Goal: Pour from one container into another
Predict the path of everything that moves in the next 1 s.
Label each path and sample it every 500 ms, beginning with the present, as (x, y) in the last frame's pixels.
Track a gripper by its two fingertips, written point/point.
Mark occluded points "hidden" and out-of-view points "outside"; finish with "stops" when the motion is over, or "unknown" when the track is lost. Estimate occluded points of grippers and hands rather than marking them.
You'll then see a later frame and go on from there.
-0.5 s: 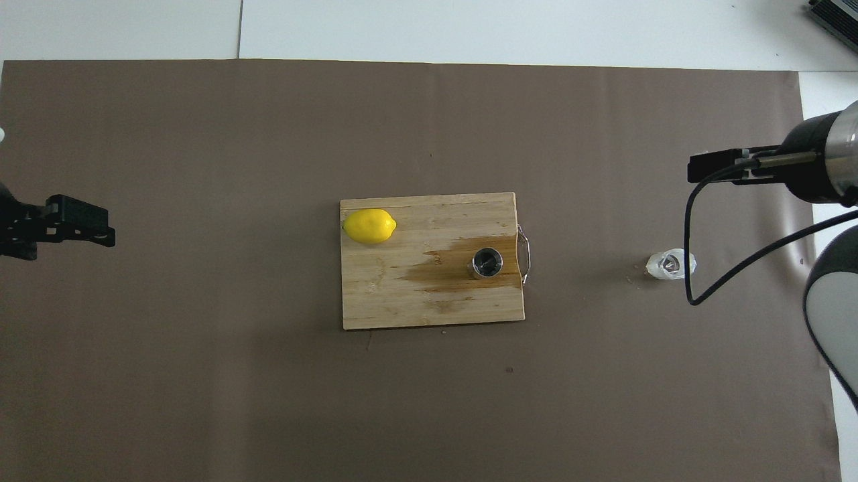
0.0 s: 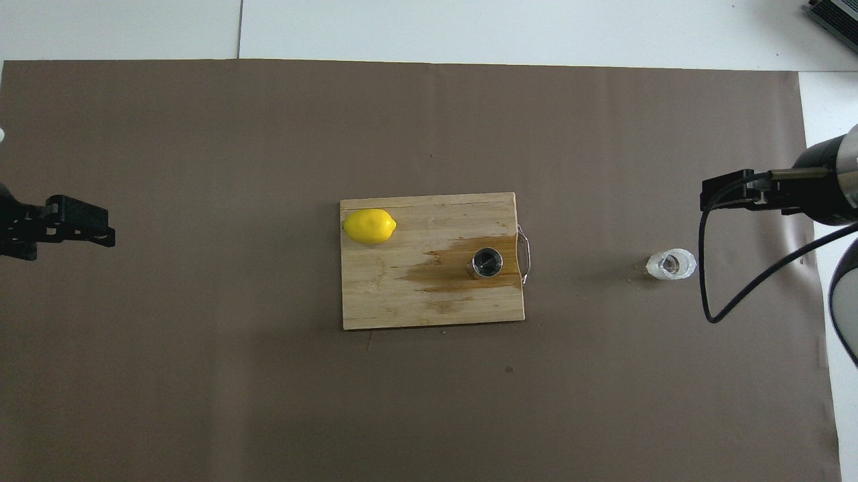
robot's right gripper: (790, 203)/(712, 200) (804, 220)/(727, 216) (808, 225)/(730, 220)

